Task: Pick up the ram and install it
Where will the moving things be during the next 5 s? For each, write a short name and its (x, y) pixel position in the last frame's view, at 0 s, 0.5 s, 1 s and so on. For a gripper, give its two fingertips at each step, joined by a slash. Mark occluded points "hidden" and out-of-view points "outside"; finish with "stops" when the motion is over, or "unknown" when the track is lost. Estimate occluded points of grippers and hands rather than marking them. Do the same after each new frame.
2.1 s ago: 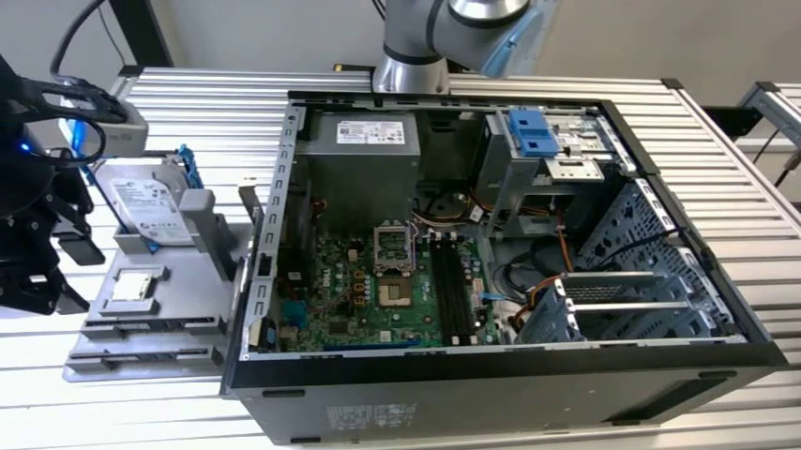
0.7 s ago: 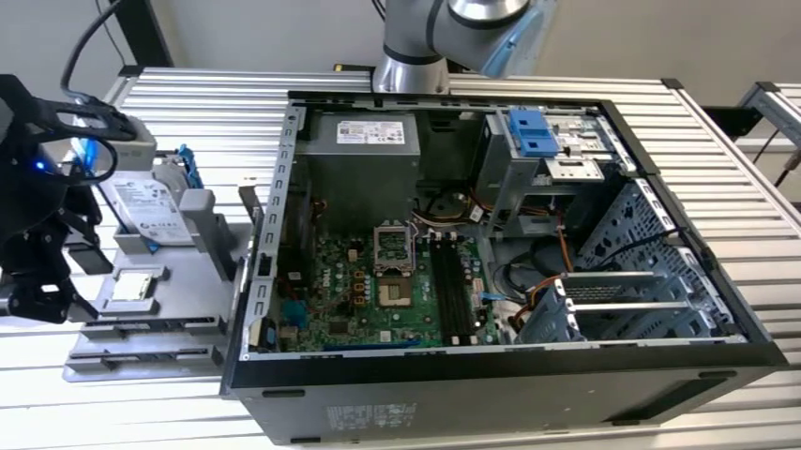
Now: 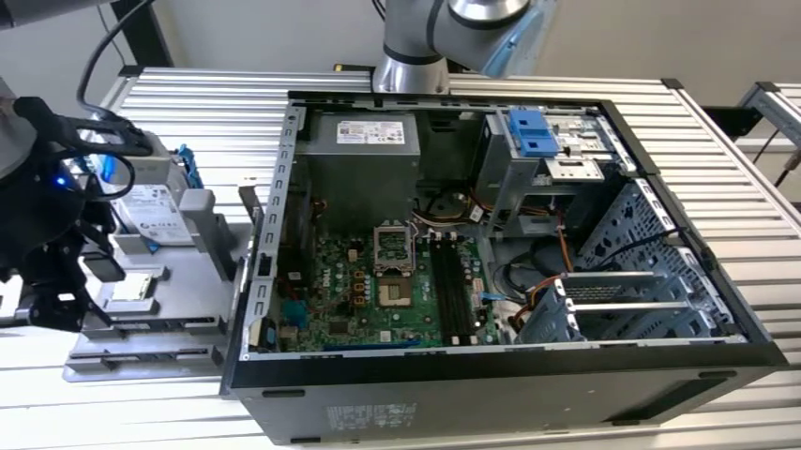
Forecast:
gripper: (107, 259)/(78, 347) (111, 268)/(81, 357) (113, 281)/(84, 371) (115, 293)/(86, 384) (115, 298)/(87, 390) (120, 303)/(93, 393) (124, 307)/(98, 396) (128, 310)/(103, 399) (131, 314)/(107, 401) stops

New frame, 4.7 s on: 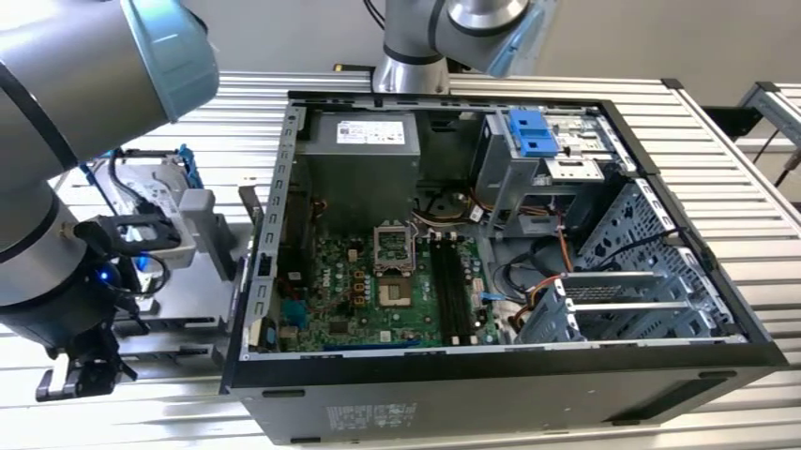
gripper: (133, 315)/(109, 402) (135, 315)/(112, 400) (137, 316)/(114, 401) (139, 318)/(116, 402) (139, 318)/(116, 402) (139, 318)/(116, 402) (138, 317)/(115, 401) (137, 317)/(115, 401) (132, 361)/(132, 361) stops

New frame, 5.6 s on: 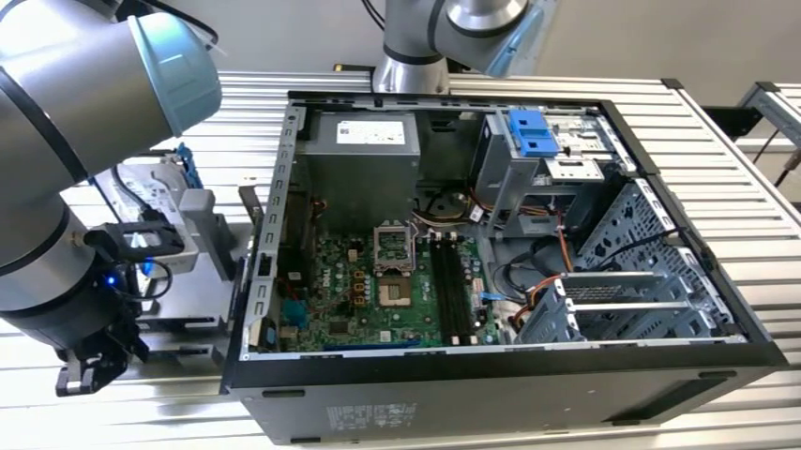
RAM stick: (139, 355) (138, 354) (135, 352) (132, 350) (128, 347) (124, 343) (120, 338) (117, 335) (113, 330) (108, 324) (104, 319)
gripper: (132, 361)/(132, 361) (130, 359)/(130, 359) (127, 357)/(127, 357) (126, 356)/(126, 356) (122, 352)/(122, 352) (117, 349)/(117, 349) (113, 345)/(113, 345) (108, 341)/(108, 341) (102, 337)/(102, 337) (97, 332)/(97, 332) (91, 328)/(91, 328)

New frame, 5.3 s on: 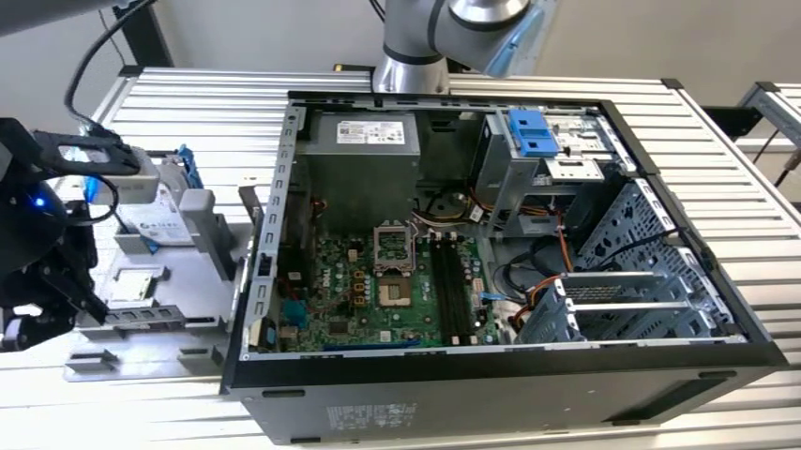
RAM stick: (101, 316) (92, 306) (81, 294) (67, 281) (50, 265) (46, 253) (45, 243) (57, 238) (81, 237) (100, 236) (118, 236)
gripper: (86, 324)/(86, 324) (74, 314)/(74, 314) (58, 301)/(58, 301) (40, 287)/(40, 287) (20, 271)/(20, 271) outside outside (26, 245)/(26, 245) (56, 244)/(56, 244) (77, 243)/(77, 243) (95, 243)/(95, 243)

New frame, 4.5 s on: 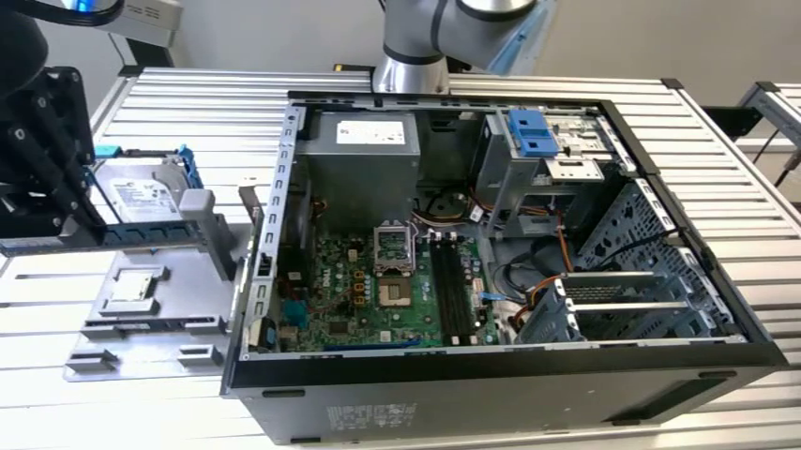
RAM stick: (100, 236) (118, 236) (136, 236) (155, 236) (173, 235) (188, 235) (211, 235) (230, 234) (246, 234) (261, 234) (270, 234)
gripper: (77, 243)/(77, 243) (95, 243)/(95, 243) (116, 242)/(116, 242) (135, 242)/(135, 242) (154, 241)/(154, 241) (174, 241)/(174, 241) (195, 240)/(195, 240) (215, 239)/(215, 239) (234, 239)/(234, 239) (252, 239)/(252, 239) (259, 239)/(259, 239)

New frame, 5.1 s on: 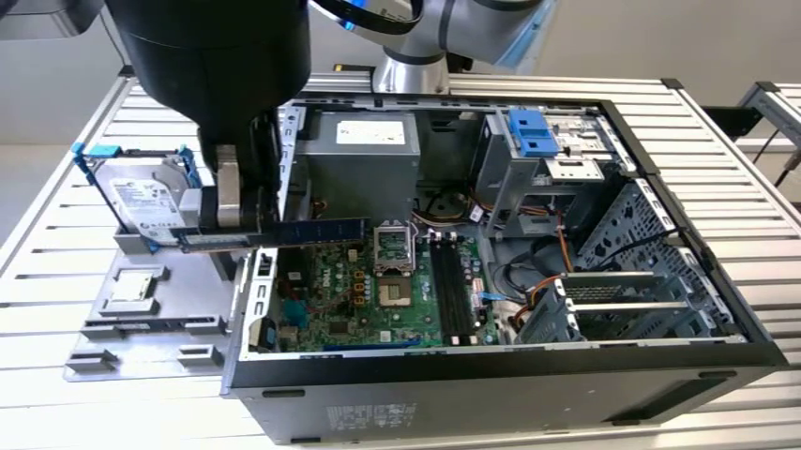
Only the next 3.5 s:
RAM stick: (272, 234) (273, 234) (276, 234) (282, 234) (300, 234) (316, 233) (329, 233) (341, 233)
gripper: (259, 239)/(259, 239) (260, 239)/(260, 239) (261, 239)/(261, 239) (271, 238)/(271, 238) (288, 238)/(288, 238) (308, 237)/(308, 237) (322, 237)/(322, 237) (333, 236)/(333, 236)

